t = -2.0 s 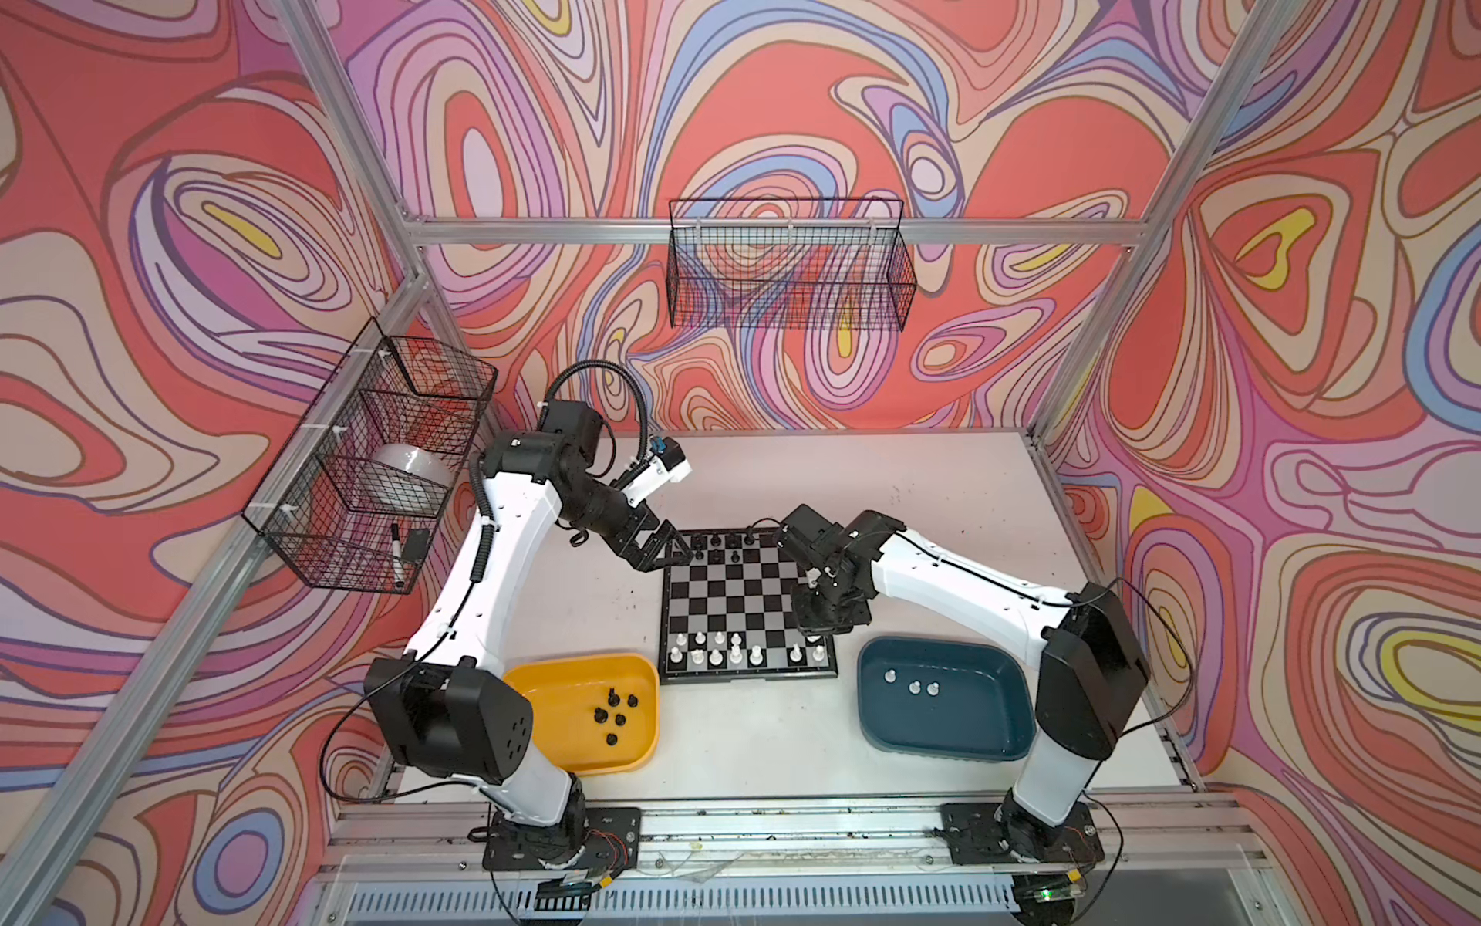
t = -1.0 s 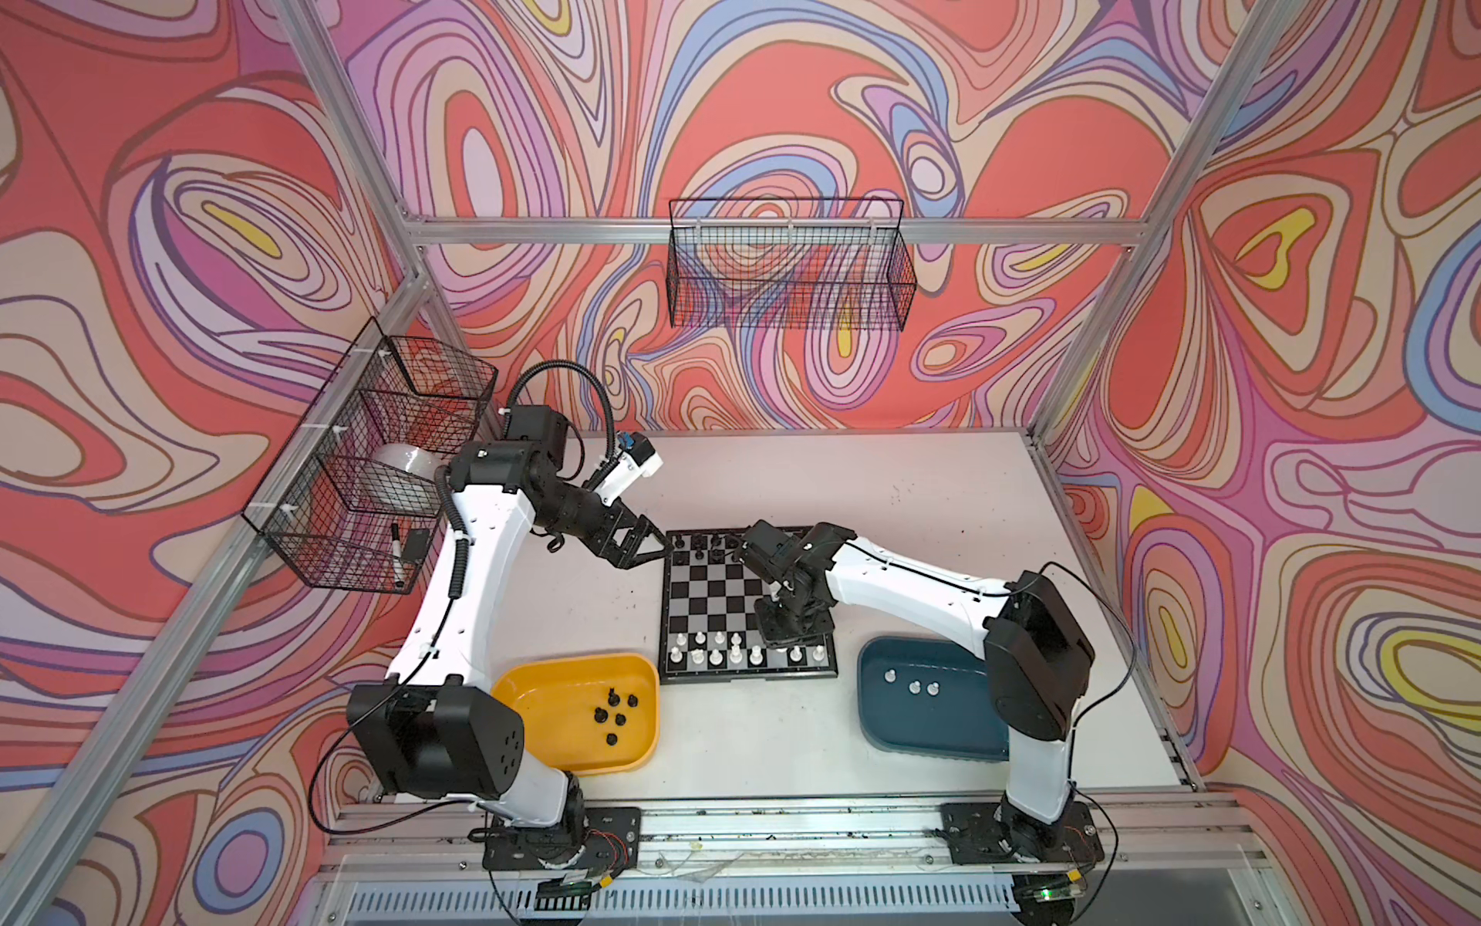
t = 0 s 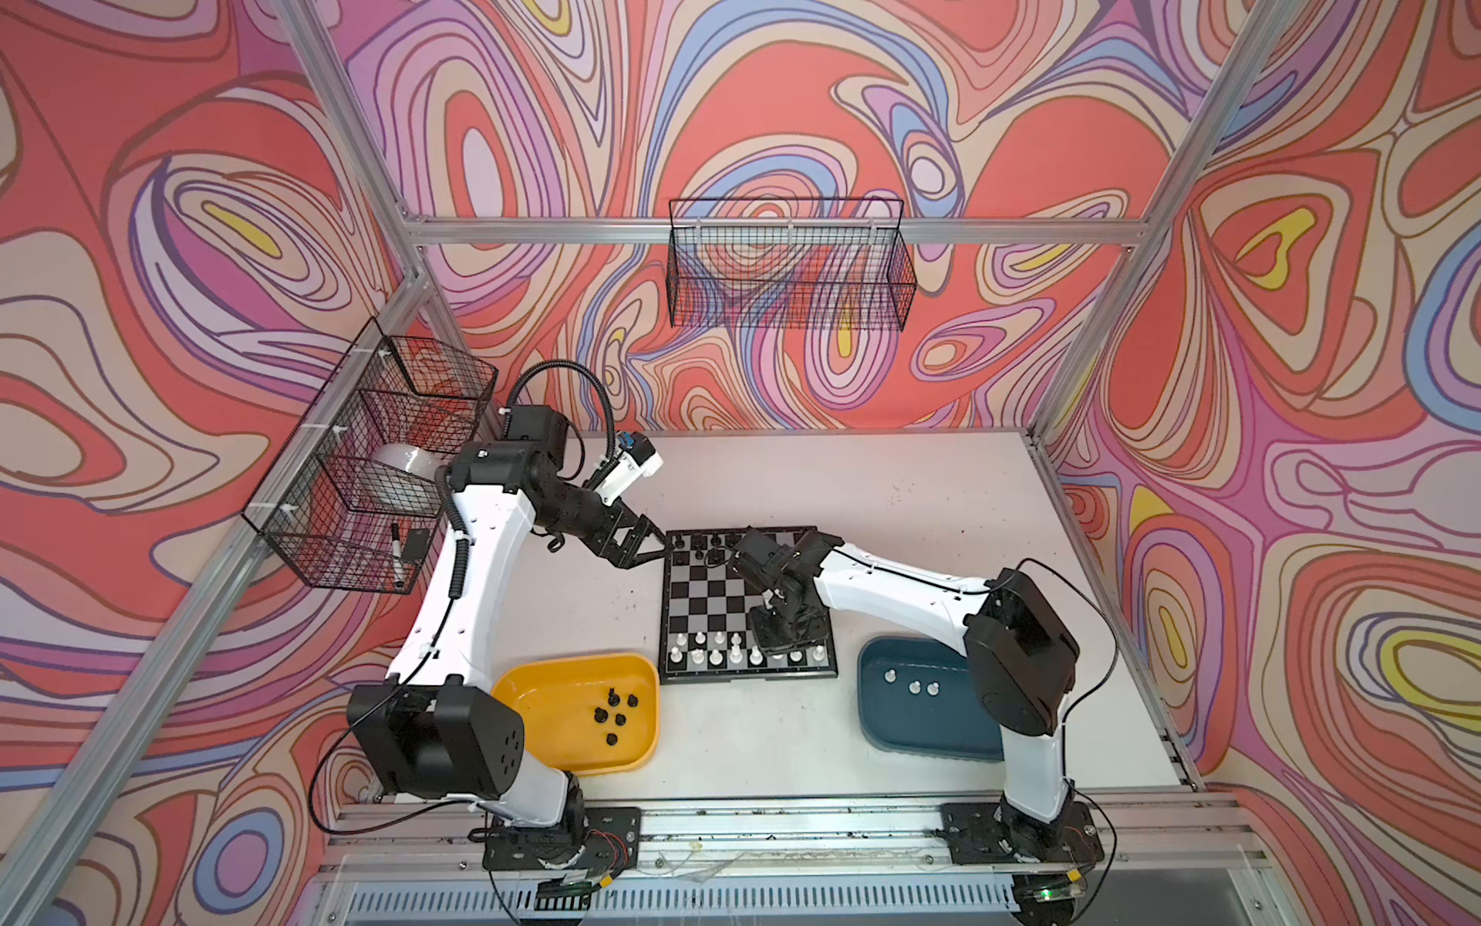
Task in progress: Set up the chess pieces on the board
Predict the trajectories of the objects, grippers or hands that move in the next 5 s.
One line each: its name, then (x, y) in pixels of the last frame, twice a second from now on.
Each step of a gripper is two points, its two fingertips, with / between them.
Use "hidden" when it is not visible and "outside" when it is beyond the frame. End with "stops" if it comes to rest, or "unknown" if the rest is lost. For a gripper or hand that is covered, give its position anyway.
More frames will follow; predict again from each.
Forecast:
robot's left gripper: (637, 523)/(670, 549) (637, 523)/(670, 549) (638, 523)/(671, 549) (638, 523)/(671, 549) (639, 519)/(672, 545) (637, 510)/(671, 534) (682, 513)/(712, 550) (704, 504)/(731, 542) (707, 505)/(733, 542) (713, 503)/(737, 539) (719, 511)/(741, 545)
robot's right gripper: (776, 650)/(779, 650) (778, 655)/(781, 654) (775, 655)/(783, 653) (771, 650)/(782, 647) (770, 648)/(783, 645) (775, 631)/(789, 627) (878, 612)/(890, 613) (935, 677)/(946, 680) (940, 675)/(951, 679) (932, 681)/(944, 685) (930, 681)/(942, 686)

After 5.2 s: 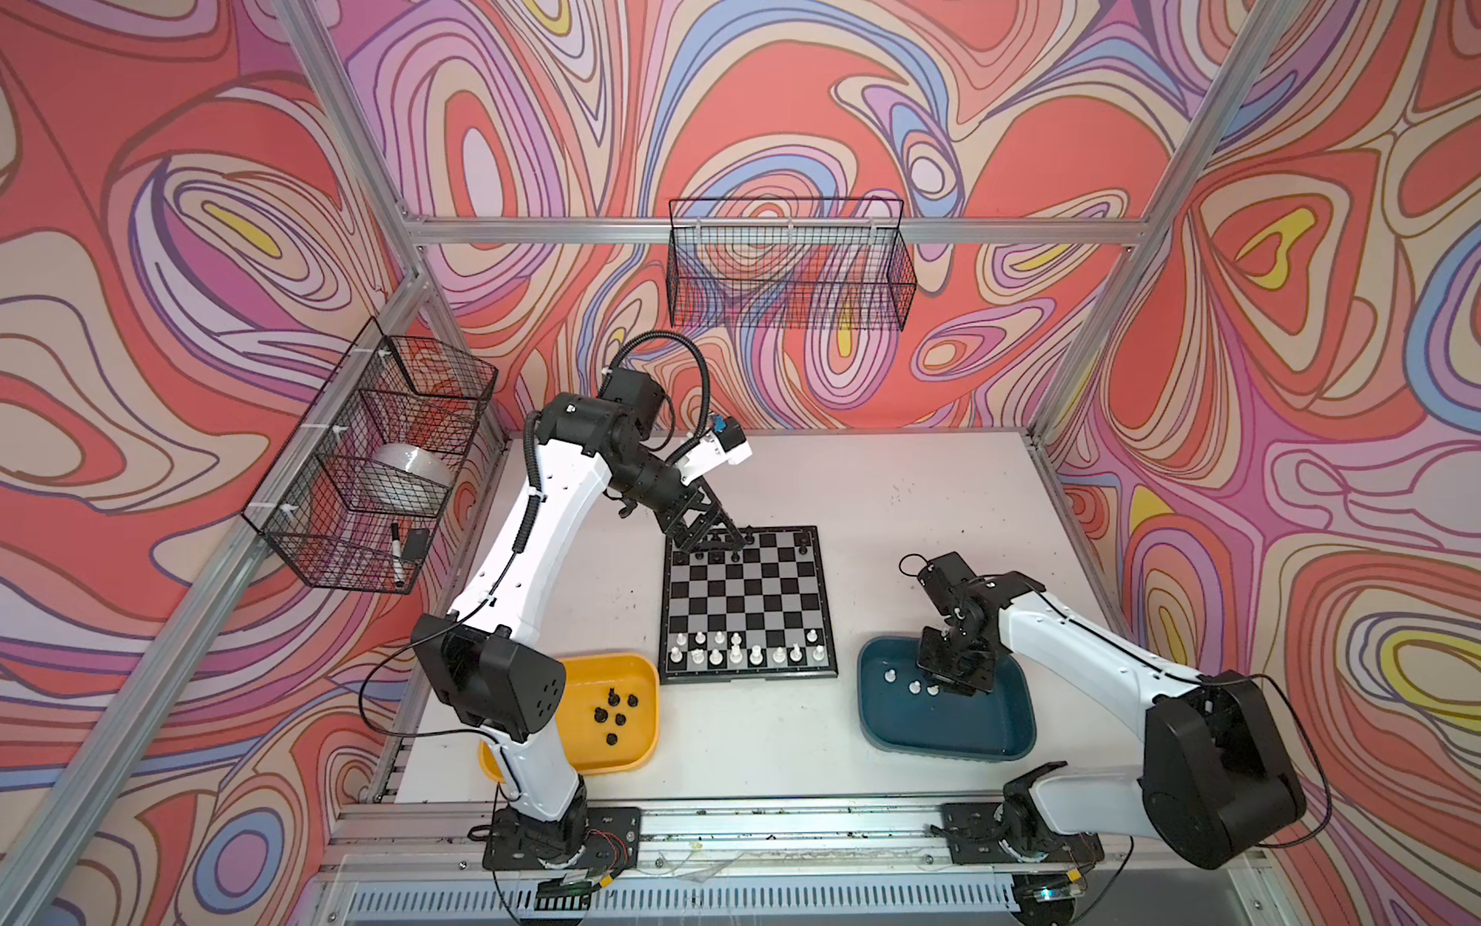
white pawn: (933, 688) (933, 688) (933, 688) (933, 688) (933, 688) (933, 688) (933, 687) (932, 681) (925, 671) (909, 657) (881, 632)
robot's right gripper: (930, 683)/(942, 688) (930, 681)/(941, 686) (929, 683)/(939, 687) (930, 685)/(938, 688) (930, 687)/(936, 689) (931, 687)/(935, 688) (932, 687)/(935, 688) (932, 680)/(935, 681) (925, 667)/(928, 668) (911, 658)/(914, 659) (877, 630)/(880, 630)

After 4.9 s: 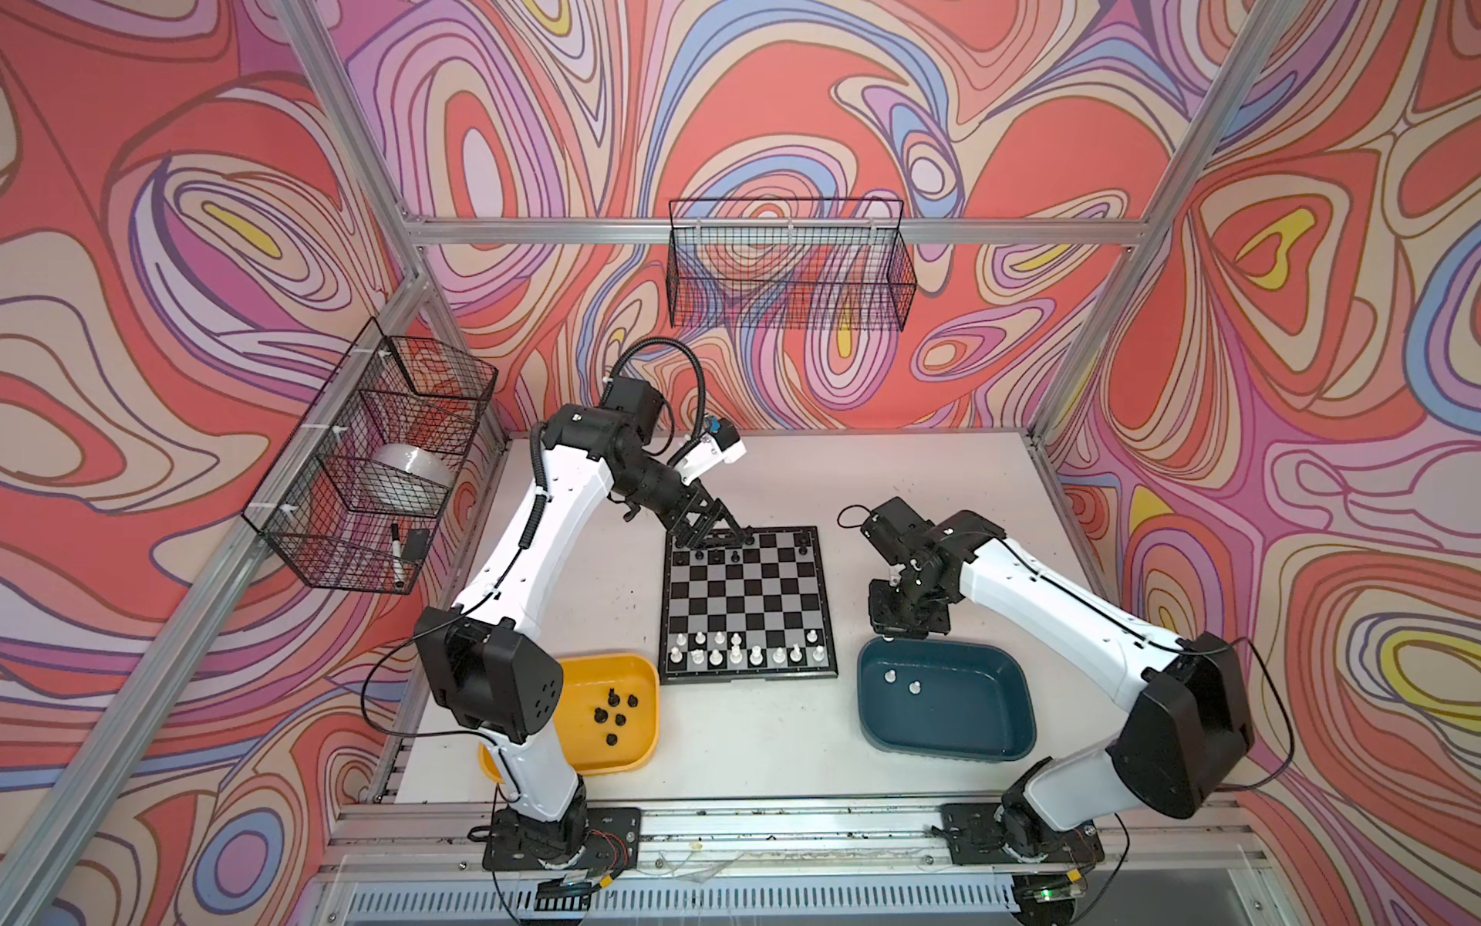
white pawn: (891, 634) (844, 622) (808, 617) (797, 622) (794, 628) stops
robot's left gripper: (715, 510)/(741, 539) (684, 495)/(713, 520) (660, 501)/(688, 527) (654, 533)/(680, 555) (651, 536)/(678, 559) (649, 529)/(676, 553) (649, 528)/(676, 553) (651, 523)/(678, 549) (650, 522)/(678, 548) (649, 515)/(677, 543) (694, 517)/(716, 554)
robot's right gripper: (887, 633)/(890, 634) (836, 618)/(838, 618) (809, 620)/(812, 620) (796, 623)/(799, 622) (792, 628)/(795, 628) (795, 633)/(798, 633) (795, 637)/(798, 637) (793, 638)/(799, 637) (788, 629)/(797, 627) (789, 614)/(799, 612) (861, 616)/(871, 616)

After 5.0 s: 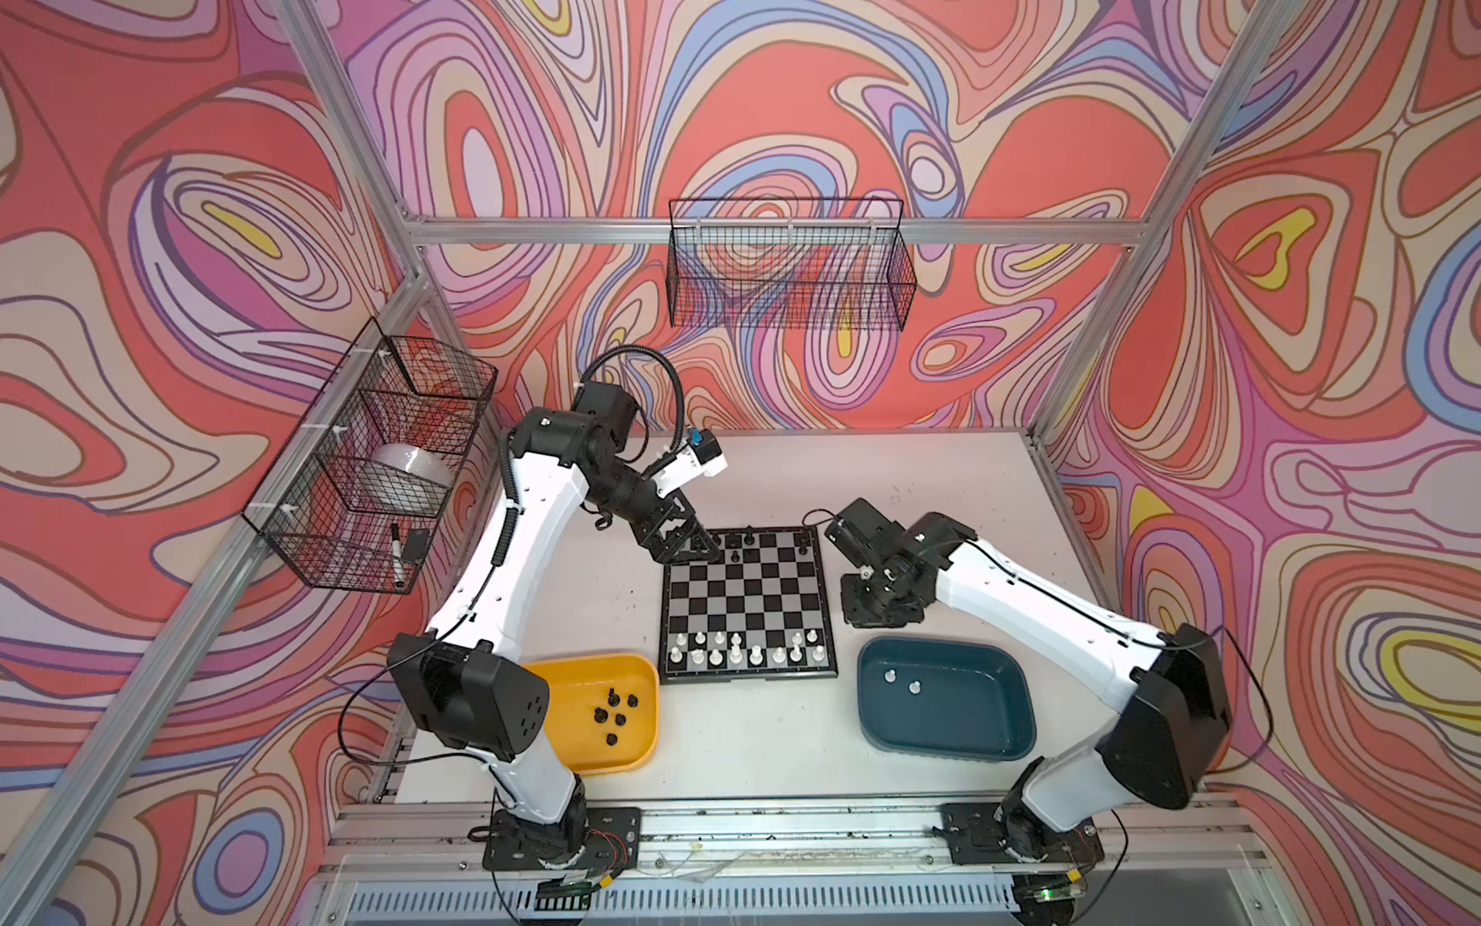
robot's left gripper: (694, 517)/(716, 554) (735, 541)/(751, 580) stops
robot's right gripper: (861, 616)/(871, 616) (917, 676)/(926, 678) (921, 686)/(930, 689) (912, 686)/(924, 689) stops

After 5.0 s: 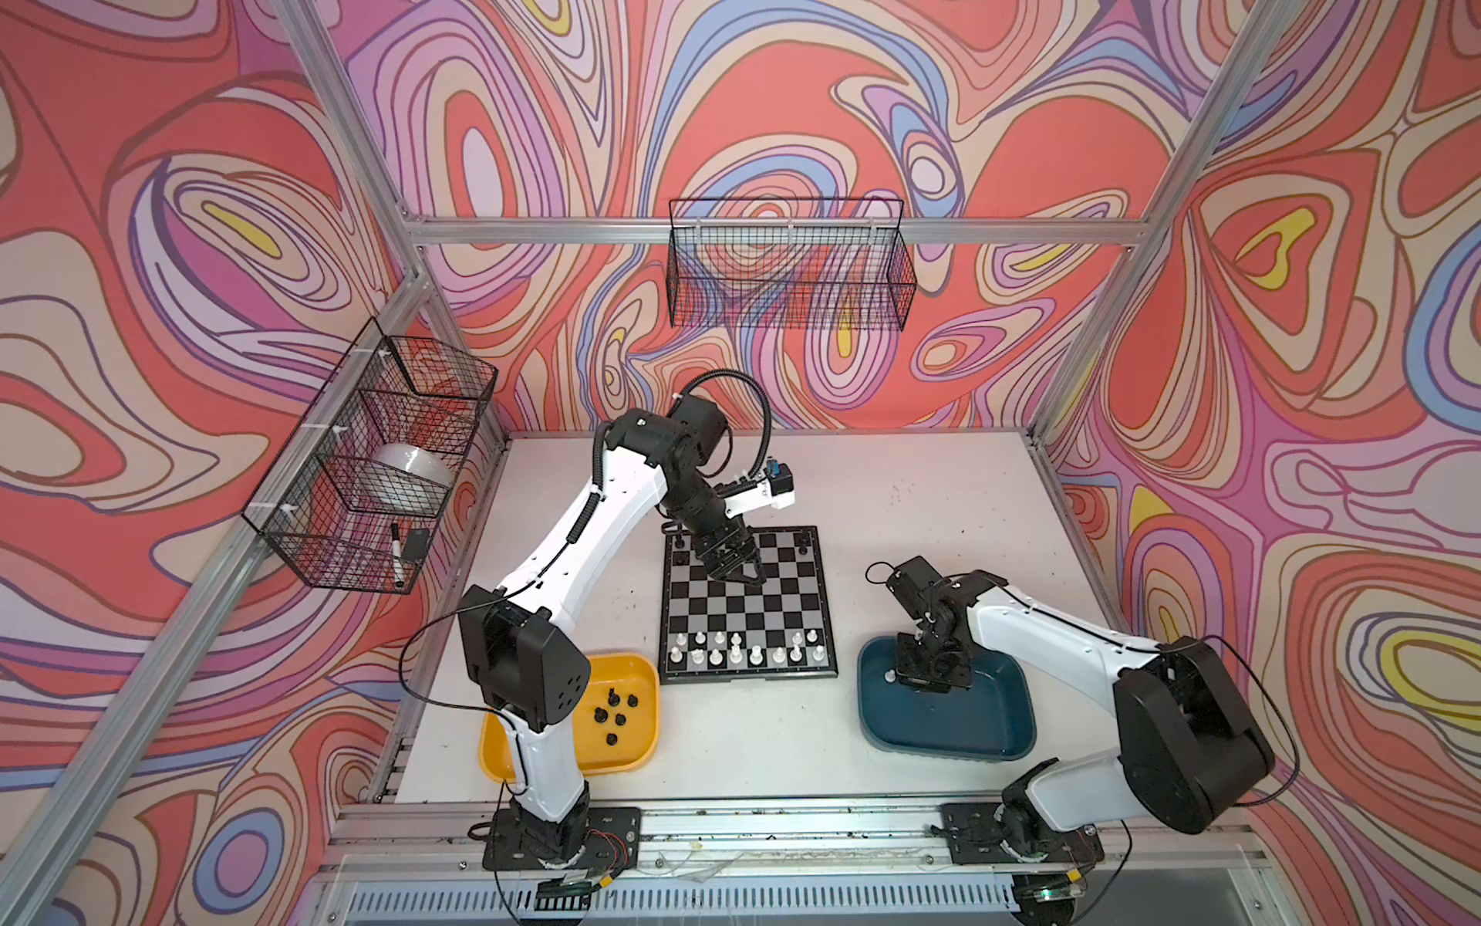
robot's left gripper: (746, 541)/(762, 582) (746, 542)/(762, 582) (738, 533)/(756, 569) (734, 540)/(752, 572) (712, 541)/(732, 573) (673, 549)/(696, 578) (656, 547)/(682, 574) stops
robot's right gripper: (915, 687)/(918, 688) (914, 680)/(917, 681) (911, 668)/(914, 669) (891, 643)/(894, 643) (847, 613)/(850, 613) (804, 611)/(806, 611) (782, 621)/(785, 621) (770, 629)/(773, 628) stops

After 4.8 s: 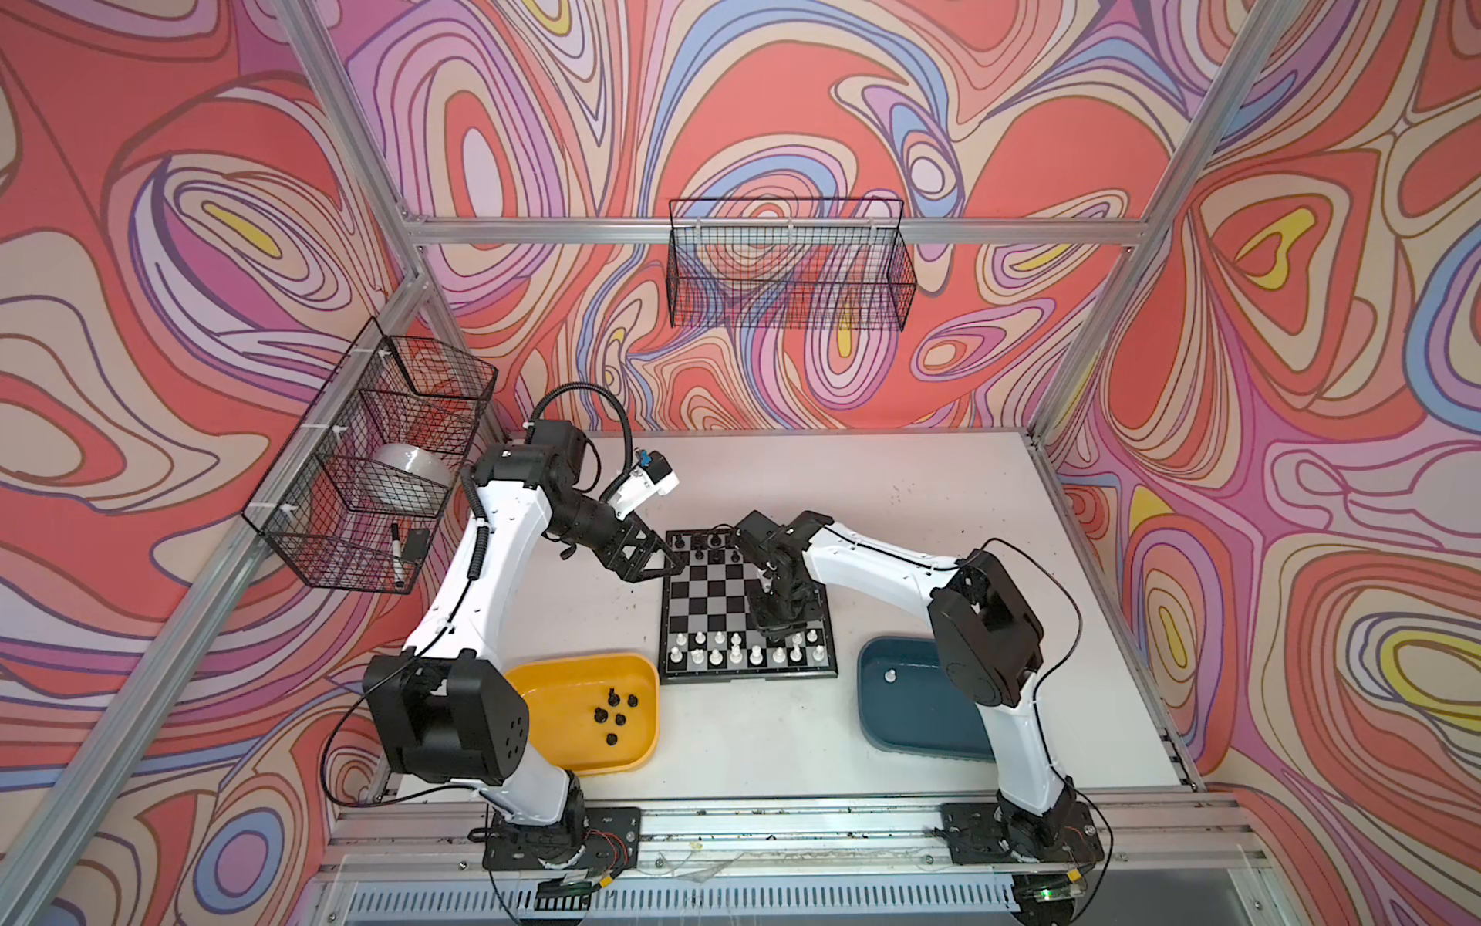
robot's left gripper: (655, 542)/(680, 568) (655, 542)/(681, 568) (655, 542)/(681, 568) (655, 542)/(681, 568) (655, 539)/(680, 566) (675, 521)/(699, 552) (703, 529)/(725, 562) (719, 538)/(739, 572) stops
robot's right gripper: (773, 637)/(776, 637) (773, 638)/(779, 637) (772, 638)/(781, 636) (769, 631)/(782, 629) (771, 621)/(784, 618) (819, 593)/(831, 592) (886, 625)/(898, 626) (901, 649)/(913, 650) (898, 661)/(908, 663) (888, 668)/(897, 669) (887, 671)/(896, 672)

